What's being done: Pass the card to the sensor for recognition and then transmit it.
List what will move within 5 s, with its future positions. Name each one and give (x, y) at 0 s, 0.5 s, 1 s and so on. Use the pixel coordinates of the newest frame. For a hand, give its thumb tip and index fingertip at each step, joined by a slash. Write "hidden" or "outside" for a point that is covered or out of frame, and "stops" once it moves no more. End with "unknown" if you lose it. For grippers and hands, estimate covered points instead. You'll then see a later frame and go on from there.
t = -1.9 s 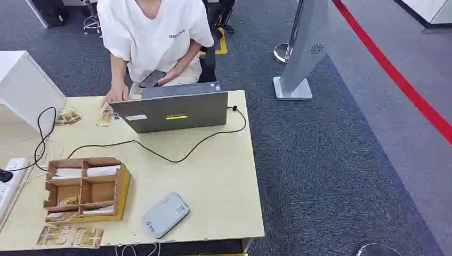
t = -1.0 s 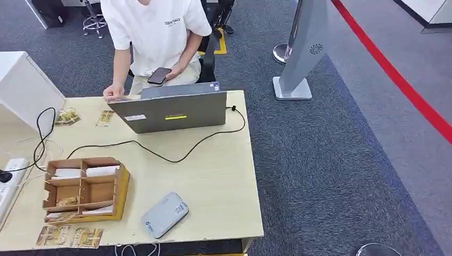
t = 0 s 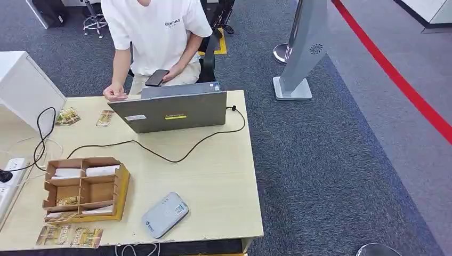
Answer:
white ID card: (121, 97) (119, 96) (96, 93) (34, 114) (23, 118) (25, 118) (35, 123) (91, 136) (137, 148) (155, 163) (169, 192)
black smartphone: (157, 78) (155, 78) (152, 77) (152, 77) (152, 77) (153, 77) (155, 76) (154, 76) (150, 76) (133, 75) (122, 78)
robot hand: outside outside outside outside outside (19, 122)/(13, 111) (31, 127)/(27, 116) (85, 141)/(84, 132) (129, 154)/(130, 147) (148, 168)/(151, 161) (164, 196)/(168, 189)
human hand on the left: (121, 94)/(119, 99) (119, 93)/(116, 98) (98, 92)/(95, 98) (34, 108)/(28, 109) (21, 113)/(13, 111) (60, 107)/(52, 106) (135, 92)/(129, 96) (137, 91)/(130, 96) (136, 86)/(132, 92) (125, 74)/(127, 78) (121, 74)/(119, 80)
human hand on the right: (164, 78)/(157, 84) (162, 78)/(156, 85) (159, 77)/(153, 84) (159, 77)/(153, 83) (159, 76)/(154, 83) (161, 76)/(155, 83) (163, 75)/(158, 82) (162, 74)/(157, 81) (158, 73)/(154, 80) (146, 72)/(144, 80) (156, 77)/(158, 87)

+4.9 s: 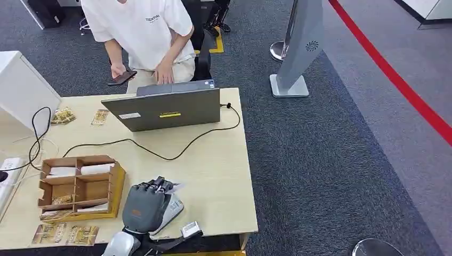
white ID card: (170, 189) (169, 205) (167, 220) (162, 220) (138, 216) (148, 216) (157, 215) (149, 202) (96, 135) hidden hidden
robot hand: (165, 193)/(169, 186) (163, 209)/(167, 202) (161, 224)/(164, 218) (157, 225)/(160, 219) (138, 221)/(140, 214) (147, 220)/(149, 214) (156, 220)/(159, 214) (150, 206)/(152, 199) (93, 141)/(93, 134) (83, 135)/(75, 115) (73, 129)/(58, 96)
human hand on the left: (121, 74)/(119, 80) (122, 75)/(119, 81) (124, 76)/(119, 83) (124, 78)/(119, 83) (122, 78)/(119, 83) (123, 78)/(119, 84) (124, 78)/(119, 84) (122, 79)/(119, 84) (121, 79)/(118, 85) (117, 80)/(116, 85) (114, 80)/(115, 85)
human hand on the right: (156, 76)/(158, 86) (157, 79)/(159, 87) (158, 81)/(159, 88) (159, 81)/(160, 88) (159, 81)/(160, 88) (159, 81)/(160, 88) (159, 81)/(160, 88) (159, 81)/(160, 88) (140, 70)/(138, 77) (130, 78)/(127, 85) (119, 87)/(117, 93)

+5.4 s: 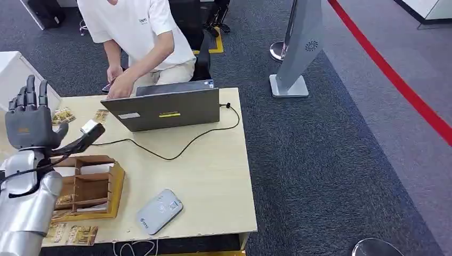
robot hand: (65, 124)/(44, 81) (108, 173)/(94, 139) (117, 213)/(106, 179) (103, 246)/(94, 206) (80, 246)/(66, 206) (62, 245)/(44, 207) (44, 244)/(22, 207) (25, 243)/(1, 207) (37, 235)/(14, 199) (49, 228)/(28, 192) (56, 227)/(38, 190)
human hand on the left: (111, 81)/(114, 86) (111, 80)/(115, 85) (114, 80)/(115, 85) (118, 79)/(114, 84) stops
human hand on the right: (111, 93)/(108, 100) (141, 84)/(141, 92) (153, 81)/(154, 88) stops

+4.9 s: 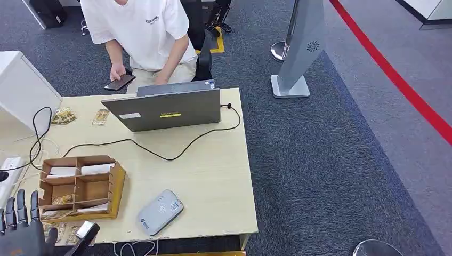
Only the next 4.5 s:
yellow printed card: (50, 233) (50, 233) (50, 233) hidden hidden hidden hidden (33, 122) (28, 111) (19, 95)
cardboard divider box: (82, 187) (82, 187) (82, 187) (81, 188) (66, 188) (64, 190) (68, 190) (72, 190) stops
robot hand: (54, 228)/(35, 191) (61, 224)/(45, 187) (65, 223)/(50, 186) (63, 222)/(57, 205) (63, 221)/(60, 210) (68, 220)/(65, 210) (57, 190)/(56, 180) (41, 149)/(40, 140) (29, 119)/(28, 108) (21, 100)/(18, 88)
human hand on the left: (119, 78)/(115, 83) (117, 78)/(114, 83) (118, 78)/(114, 83) (119, 78)/(115, 83) (119, 78)/(115, 83) (118, 78)/(115, 83) (117, 79)/(115, 84) (116, 80)/(115, 85) (113, 80)/(113, 85) (109, 79)/(110, 84)
human hand on the right: (153, 81)/(153, 88) (153, 81)/(153, 88) (153, 81)/(153, 88) (153, 81)/(153, 88) (153, 81)/(153, 88) (153, 81)/(153, 88) (133, 79)/(131, 90) (105, 77)/(102, 91) (67, 81)/(63, 94) (25, 90)/(24, 96)

